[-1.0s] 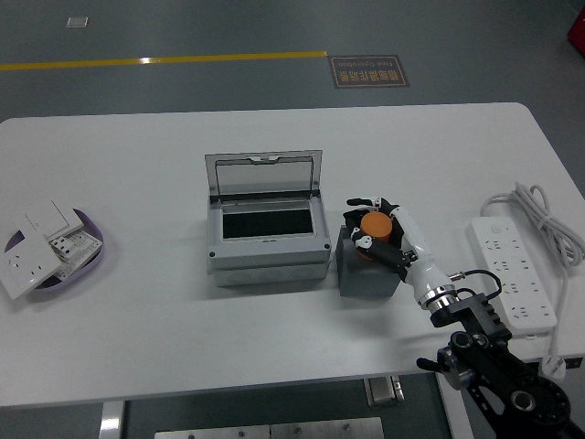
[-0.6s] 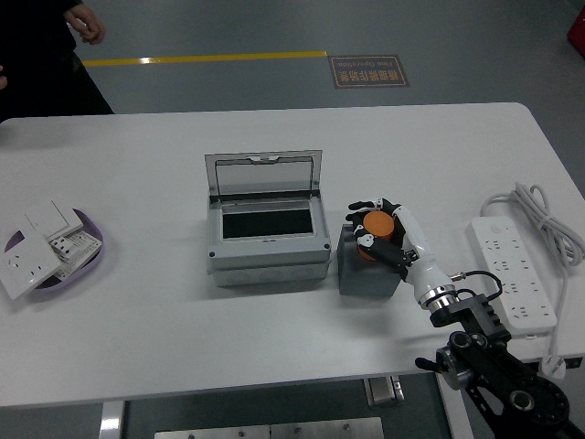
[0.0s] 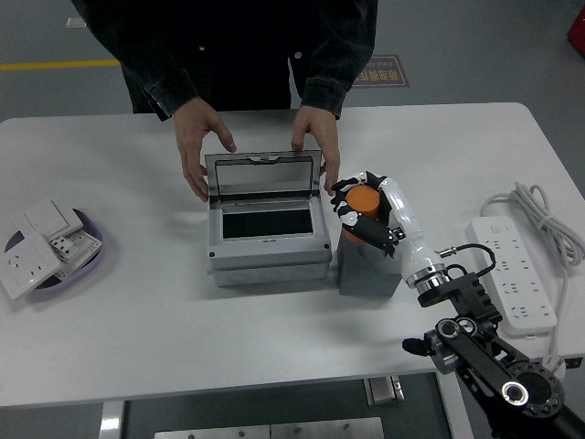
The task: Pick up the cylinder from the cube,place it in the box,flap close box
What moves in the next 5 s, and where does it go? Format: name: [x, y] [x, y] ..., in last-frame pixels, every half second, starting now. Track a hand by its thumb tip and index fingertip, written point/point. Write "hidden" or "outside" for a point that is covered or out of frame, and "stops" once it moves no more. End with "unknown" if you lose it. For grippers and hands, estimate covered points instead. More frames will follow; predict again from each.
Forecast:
orange cylinder: [361, 211] [292, 206] [268, 211] [268, 215] [268, 219] hidden hidden hidden hidden hidden hidden
transparent hinged box lid: [264, 174] [264, 174] [264, 174] [264, 174] [264, 175] [263, 176] [263, 178] [264, 191] [267, 218] stops
white and black robot hand: [341, 209]/[333, 187] [268, 213]/[258, 191] [247, 226]/[237, 198] [246, 232]/[234, 200] [239, 216]/[232, 182] [225, 171]/[231, 133] [233, 170]/[240, 135] [242, 203]/[242, 168] [258, 232]/[251, 196] [297, 204]/[297, 171] [391, 167]/[387, 133]
human hand on the left: [232, 150]/[205, 198] [231, 153]/[206, 203] [233, 153]/[206, 203] [234, 152]/[205, 203] [233, 152]/[205, 203] [234, 154]/[206, 203] [233, 154]/[206, 203] [230, 157]/[206, 204] [192, 142]/[177, 182] [99, 78]/[99, 110] outside
human hand on the right: [296, 149]/[331, 193] [297, 150]/[326, 194] [299, 150]/[324, 196] [298, 149]/[324, 195] [298, 149]/[324, 196] [298, 150]/[324, 198] [296, 151]/[325, 198] [298, 154]/[327, 196] [273, 149]/[301, 171] [208, 102]/[222, 118] outside

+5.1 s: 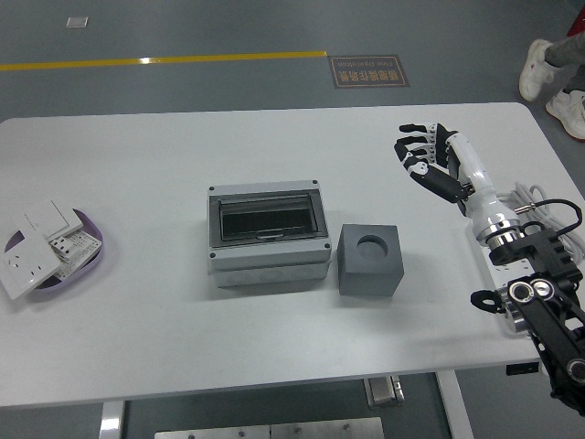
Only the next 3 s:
white and black robot hand: [404, 162]/[399, 128] [472, 150]/[468, 112] [435, 169]/[431, 136] [449, 146]/[442, 111] [469, 141]/[463, 104] [472, 144]/[466, 107] [469, 149]/[463, 111]

